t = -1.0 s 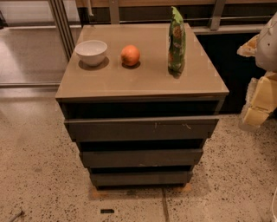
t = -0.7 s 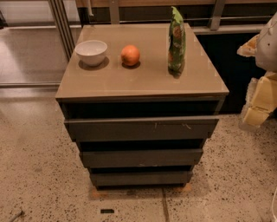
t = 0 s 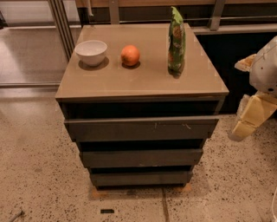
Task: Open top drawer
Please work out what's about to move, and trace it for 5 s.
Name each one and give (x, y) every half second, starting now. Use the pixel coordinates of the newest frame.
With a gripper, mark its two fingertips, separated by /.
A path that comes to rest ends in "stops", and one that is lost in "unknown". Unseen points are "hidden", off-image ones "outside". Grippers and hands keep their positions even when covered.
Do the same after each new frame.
robot gripper: (235, 66)/(233, 138) (218, 83)/(214, 148) (198, 94)/(199, 154) (184, 101)/(191, 159) (184, 103)/(193, 162) (180, 108)/(191, 166) (176, 111)/(187, 167) (172, 112)/(182, 164) (171, 110)/(180, 160) (171, 107)/(179, 155) (171, 105)/(177, 151)

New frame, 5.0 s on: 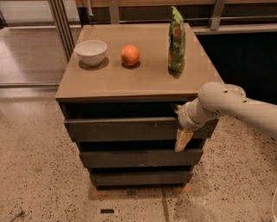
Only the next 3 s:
dark grey top drawer: (142, 128) (142, 128) (142, 128) (142, 128) (142, 130) (142, 133) (142, 139)
robot gripper: (171, 105)/(177, 151) (169, 107)/(175, 152) (169, 109)/(175, 154) (171, 111)/(176, 156) (173, 114)/(179, 160) (176, 118)/(183, 165) (178, 125)/(187, 173)

